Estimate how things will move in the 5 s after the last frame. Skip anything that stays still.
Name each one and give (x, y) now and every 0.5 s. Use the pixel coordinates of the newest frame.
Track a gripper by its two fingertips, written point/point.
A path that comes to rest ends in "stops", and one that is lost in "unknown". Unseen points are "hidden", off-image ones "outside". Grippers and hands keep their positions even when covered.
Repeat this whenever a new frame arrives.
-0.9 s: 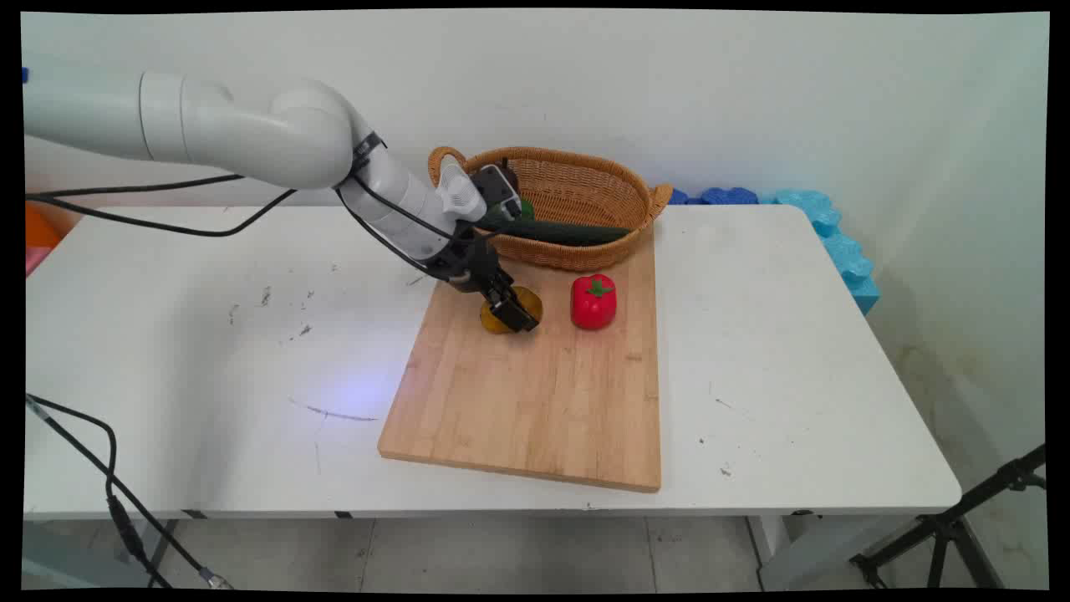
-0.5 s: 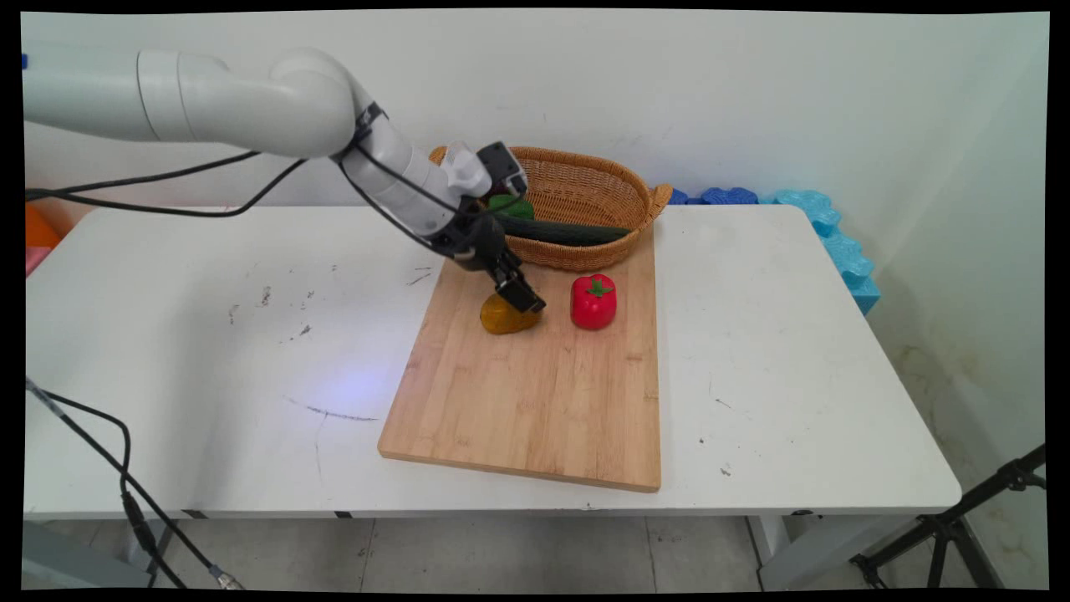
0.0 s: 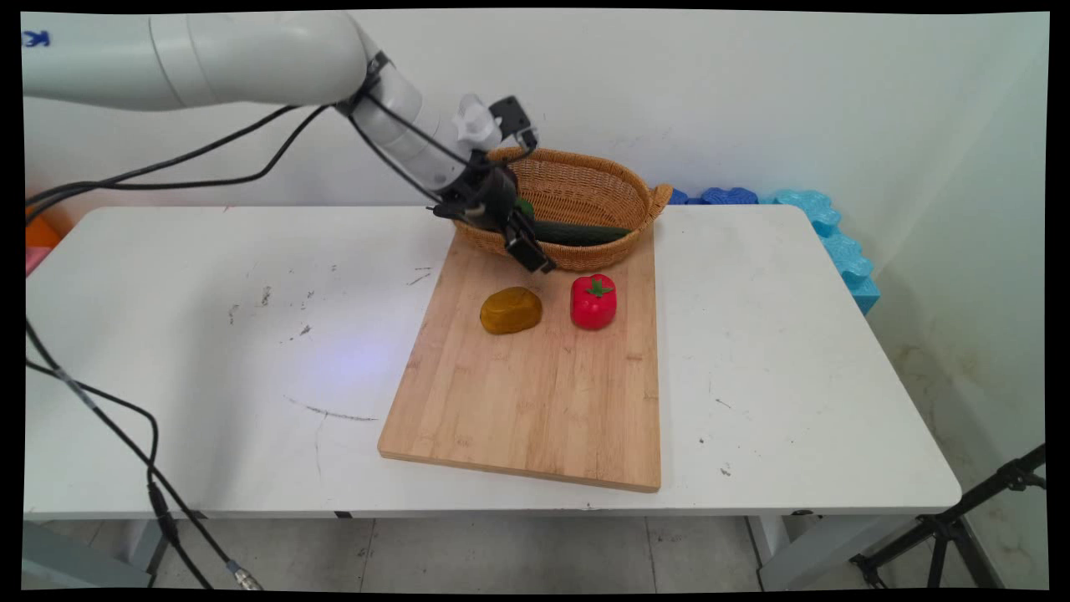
long dark green cucumber: (532, 229) (532, 229) (532, 229) (532, 229) (533, 227) (535, 223) (525, 208) (507, 192) (489, 207) (481, 273) (489, 335)
black robot gripper: (533, 271)/(552, 266) (544, 238)/(558, 230) (555, 231)/(569, 224) (561, 238)/(570, 226) (565, 242)/(572, 226) (566, 236)/(572, 220) (560, 218)/(566, 203) (547, 200)/(554, 186) (534, 214)/(542, 198) (528, 282)/(537, 263) (537, 347)/(548, 325)

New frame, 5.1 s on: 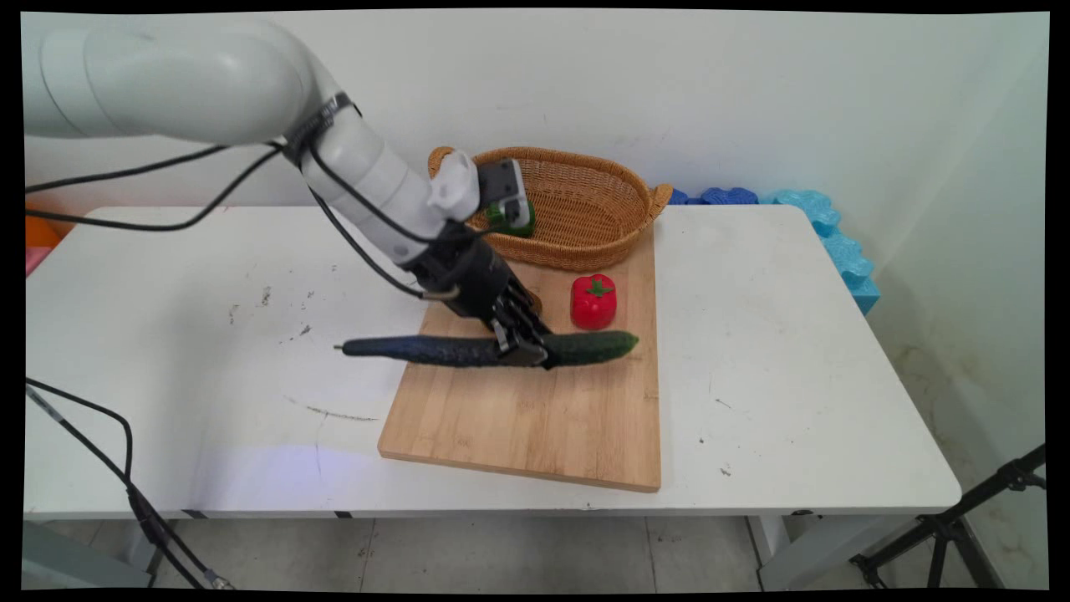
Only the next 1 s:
long dark green cucumber: (492, 351) (499, 373) (507, 395)
black robot gripper: (540, 363)/(552, 341) (545, 382)/(556, 354) (551, 402)/(560, 368)

